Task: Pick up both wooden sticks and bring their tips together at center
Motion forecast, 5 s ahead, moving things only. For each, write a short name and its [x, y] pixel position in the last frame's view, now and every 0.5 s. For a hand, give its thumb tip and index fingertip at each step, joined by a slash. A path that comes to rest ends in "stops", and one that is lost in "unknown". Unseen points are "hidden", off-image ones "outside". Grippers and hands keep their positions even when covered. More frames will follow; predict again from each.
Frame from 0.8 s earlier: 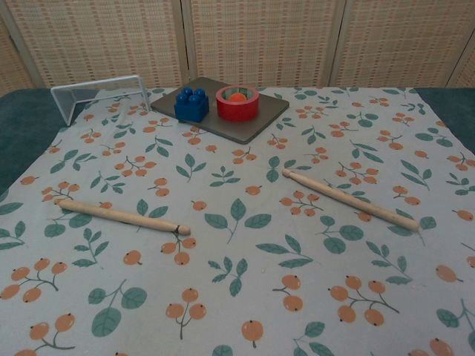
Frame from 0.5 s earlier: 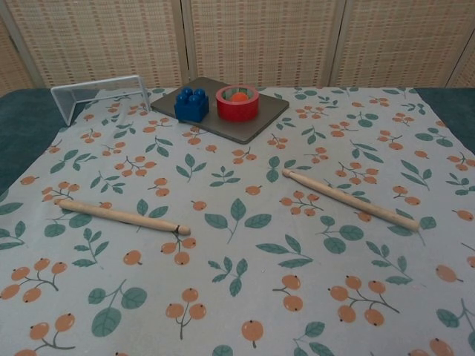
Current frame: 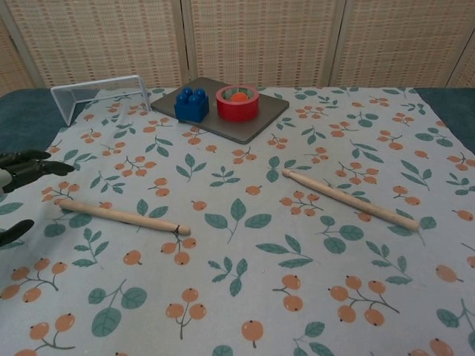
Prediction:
wooden drumstick with black mark: [123, 217] [123, 217] [114, 222] [113, 223] [111, 215] [108, 197] [93, 190] [84, 188] [81, 188] [77, 185] [76, 185]
plain wooden drumstick: [351, 200] [351, 200] [351, 200] [351, 200] [351, 200] [351, 200] [351, 200] [351, 200] [353, 202] [354, 202] [353, 213]
left robot hand: [32, 222]/[73, 169] [79, 230]/[120, 191] [83, 228]/[102, 214] [84, 227]/[97, 218] [81, 220]/[93, 211] [80, 205]/[91, 193] [65, 199]/[75, 187] [58, 198]/[68, 186] [55, 197]/[66, 185] [51, 196]/[62, 183] [50, 196]/[61, 183]
right robot hand: outside outside outside outside outside [474, 159]/[467, 113] [425, 200]/[412, 167] [390, 219]/[372, 196] [386, 221]/[371, 204] [387, 224]/[371, 206] [390, 228]/[383, 215]

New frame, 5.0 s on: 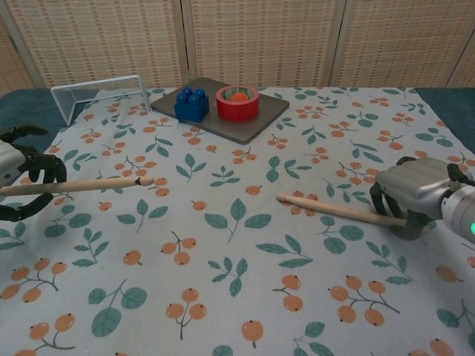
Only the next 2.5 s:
wooden drumstick with black mark: [76, 185] [71, 185] [68, 151] [95, 125] [145, 129] [157, 148]
plain wooden drumstick: [353, 213] [357, 208] [329, 169] [283, 141] [241, 136] [242, 140]
left robot hand: [50, 196]/[61, 183] [46, 194]/[56, 182] [46, 163]/[55, 151] [72, 142]/[80, 128] [118, 142]/[127, 128] [129, 149]/[139, 138]
right robot hand: [390, 228]/[383, 215] [393, 223]/[384, 211] [370, 196]/[362, 180] [331, 178]/[324, 160] [293, 177]/[287, 159] [294, 179]/[288, 162]

